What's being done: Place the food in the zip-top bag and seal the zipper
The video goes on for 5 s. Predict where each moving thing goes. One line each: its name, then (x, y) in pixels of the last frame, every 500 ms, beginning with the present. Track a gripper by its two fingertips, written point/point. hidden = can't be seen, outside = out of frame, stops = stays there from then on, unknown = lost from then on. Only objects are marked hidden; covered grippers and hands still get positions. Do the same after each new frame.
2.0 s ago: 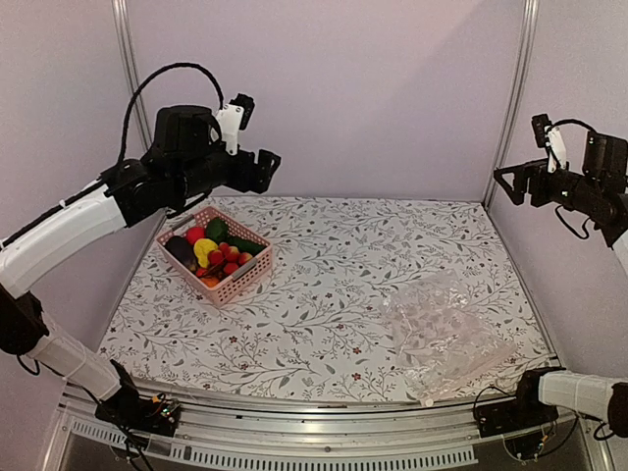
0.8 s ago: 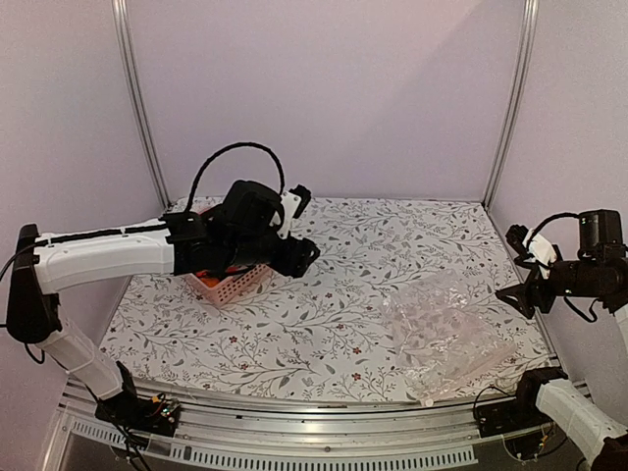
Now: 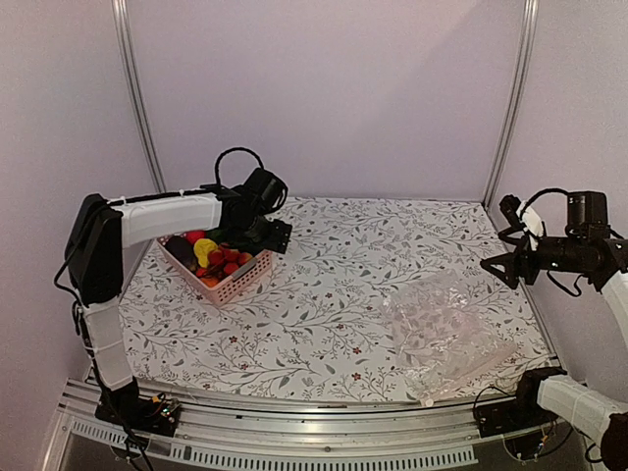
pink basket of toy produce: (215, 257) (215, 257) (238, 272) (253, 282) stops
clear zip-top bag: (442, 336) (442, 336) (442, 336) (442, 336) (442, 336) (442, 336) (446, 336) (448, 336) (450, 338) (452, 339) (424, 308)
green avocado: (217, 231) (217, 231) hidden (285, 262) hidden hidden hidden hidden hidden hidden (285, 262)
red apple: (195, 235) (195, 235) hidden (269, 251) hidden (269, 251) (269, 251) (269, 251) (269, 251) (269, 251) hidden
robot's left gripper: (255, 237)/(284, 244) (260, 247)/(285, 253) (282, 285)/(305, 299) (266, 272)/(295, 290) (341, 260)/(366, 275) (365, 302)/(388, 310) (379, 307)/(392, 312) (382, 288)/(393, 293) (396, 296)/(403, 300) (398, 299)/(398, 299) (362, 252)/(364, 253)
robot's right gripper: (483, 264)/(500, 237) (470, 262)/(488, 242) (471, 255)/(491, 235) (470, 257)/(490, 237) (484, 268)/(498, 243) (494, 299)/(504, 274) (493, 311)/(501, 286) (492, 311)/(501, 287) (492, 311)/(500, 287) (491, 311)/(499, 288) (483, 309)/(488, 287)

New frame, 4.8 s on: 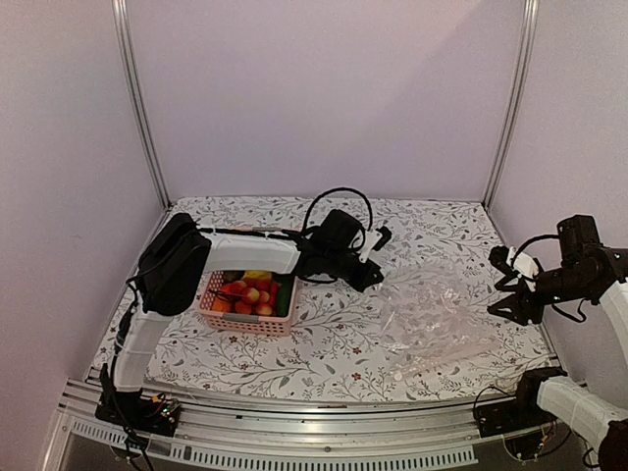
clear zip-top bag: (433, 319) (406, 287) (397, 276) (396, 272) (395, 257) (402, 244) (415, 234) (417, 219) (417, 222) (415, 239) (408, 240)
robot's left gripper: (380, 279)/(380, 279) (338, 232)/(357, 241) (333, 234)/(357, 246) (306, 238)/(331, 246) (306, 248)/(334, 257) (358, 259)/(375, 266) (407, 228)/(428, 229) (404, 228)/(424, 226) (373, 226)/(392, 225) (368, 232)/(384, 232) (404, 208)/(407, 208)
robot's right gripper: (490, 310)/(496, 288) (455, 320)/(457, 300) (438, 308)/(440, 286) (426, 307)/(427, 293) (413, 249)/(413, 249) (427, 246)/(427, 246) (438, 231)/(438, 231) (441, 209)/(441, 209) (429, 232)/(429, 232) (435, 238)/(435, 238) (434, 233)/(434, 233)

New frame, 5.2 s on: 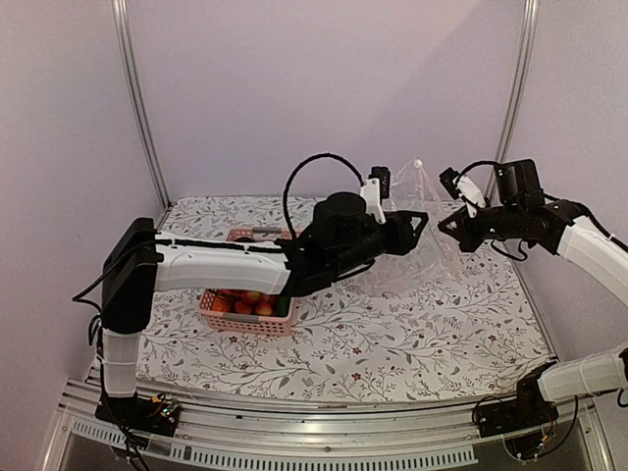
clear zip-top bag: (412, 237) (438, 188) (420, 239) (414, 247) (412, 249) (412, 249) (414, 249) (414, 252) (414, 254) (416, 251) (417, 249)
green avocado: hidden hidden (285, 262) (285, 262) (284, 262) (282, 250) (307, 199) (404, 209) (418, 214) (417, 218) (416, 224)
robot's left gripper: (412, 218)/(427, 218) (349, 218)/(380, 222) (241, 246)/(276, 253) (265, 244)/(286, 249) (276, 254)/(296, 261) (274, 249)/(289, 255) (297, 197)/(315, 205) (398, 199)/(413, 216) (406, 213)/(425, 226) (396, 221)/(417, 230) (391, 216)/(429, 230)
robot's right gripper: (441, 226)/(441, 226) (467, 189)/(467, 189) (432, 252)/(432, 252) (427, 260)/(427, 260) (427, 261)/(427, 261) (428, 262)/(428, 262) (431, 249)/(431, 249) (427, 242)/(427, 242) (425, 245)/(425, 245) (430, 233)/(430, 233) (434, 227)/(434, 227)

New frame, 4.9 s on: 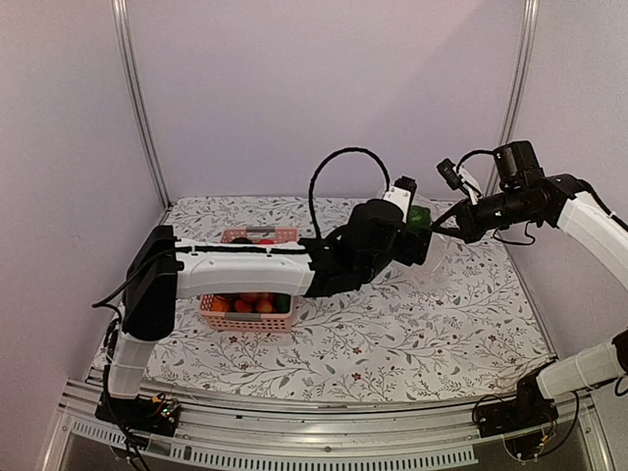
clear zip-top bag: (417, 249) (415, 246) (414, 246) (418, 245) (420, 246) (421, 247) (438, 247) (441, 264) (415, 258) (407, 255) (419, 257)
green avocado: (416, 222) (413, 238) (408, 244) (418, 234) hidden (409, 244) (405, 231) (406, 253) (401, 261) (400, 261) (410, 261)
robot's left gripper: (392, 216)/(429, 230) (389, 190)/(424, 200) (399, 263)/(407, 264) (432, 228)/(435, 228) (425, 233)/(440, 240) (414, 260)/(427, 270) (393, 244)/(403, 247) (410, 230)/(422, 234) (387, 208)/(412, 219) (369, 274)/(388, 279) (392, 265)/(403, 267)
robot's right gripper: (433, 227)/(433, 227) (433, 229)/(433, 229) (427, 232)/(427, 232) (436, 226)/(436, 226) (434, 228)/(434, 228) (426, 234)/(426, 234) (421, 245)/(421, 245) stops

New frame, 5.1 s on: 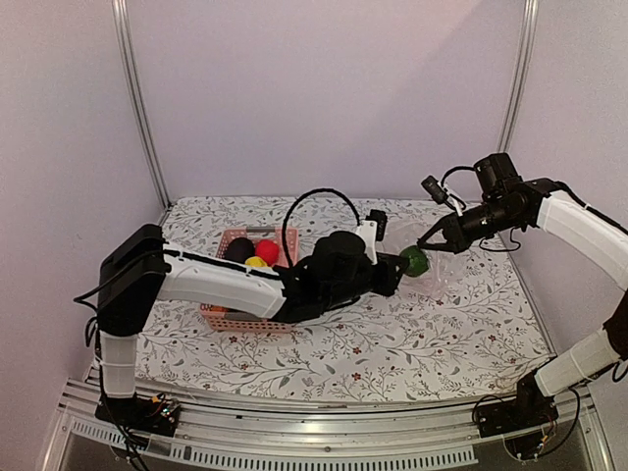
clear zip-top bag: (421, 257) (416, 263) (412, 260) (408, 259) (409, 259) (415, 255) (424, 246) (430, 222) (424, 226) (409, 258) (408, 256)
green avocado: (412, 261) (413, 270) (414, 267) (412, 267) (411, 268) (411, 265) (411, 260) (422, 247) (427, 243) (413, 251) (413, 254)
robot's left gripper: (398, 259)/(406, 261) (408, 255)/(423, 259) (385, 255)/(402, 256) (368, 265)/(381, 262) (386, 264)/(394, 261) (404, 252)/(404, 252) (411, 262)/(411, 262) (393, 234)/(412, 233) (291, 233)/(318, 236) (233, 259)/(259, 261) (244, 245)/(276, 251)
robot's right gripper: (419, 245)/(419, 245) (423, 242)/(423, 242) (421, 238)/(421, 238) (418, 245)/(418, 245) (417, 248)/(417, 248) (424, 245)/(424, 245) (447, 223)/(447, 223) (465, 178)/(465, 178) (430, 211)/(430, 211) (415, 246)/(415, 245) (418, 243)/(418, 243)

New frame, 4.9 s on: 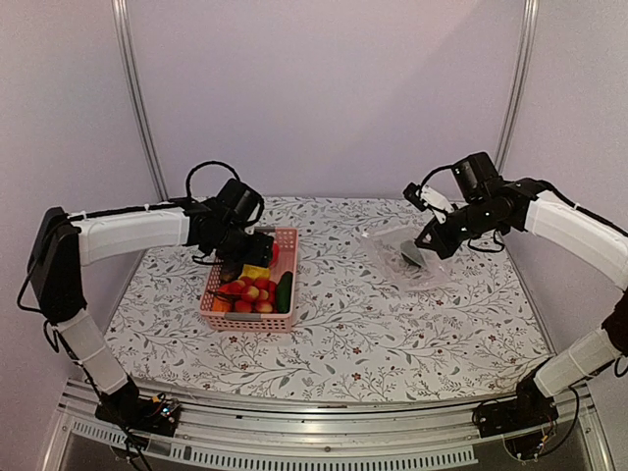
green avocado: (413, 253) (411, 257) (410, 258) (410, 260) (409, 263) (408, 266) (412, 271) (420, 277) stops
red apple: (267, 251) (267, 251) (265, 253) (289, 246) (329, 234) (370, 221) (386, 230) (388, 253) (409, 282) (412, 284) (412, 286)
robot's left gripper: (243, 254)/(271, 258) (255, 236)/(280, 242) (255, 248)/(278, 255) (257, 247)/(274, 253) (280, 203)/(301, 209) (340, 201)/(357, 219) (397, 214)/(418, 229) (381, 216)/(411, 232) (385, 218)/(419, 239) (273, 230)/(309, 244) (231, 261)/(257, 264)
robot's right gripper: (418, 243)/(418, 243) (420, 242)/(420, 242) (421, 242)/(421, 242) (421, 243)/(421, 243) (424, 247)/(424, 247) (423, 233)/(423, 233) (419, 234)/(419, 234) (420, 233)/(420, 233) (422, 232)/(422, 232) (425, 234)/(425, 234) (427, 236)/(427, 236)

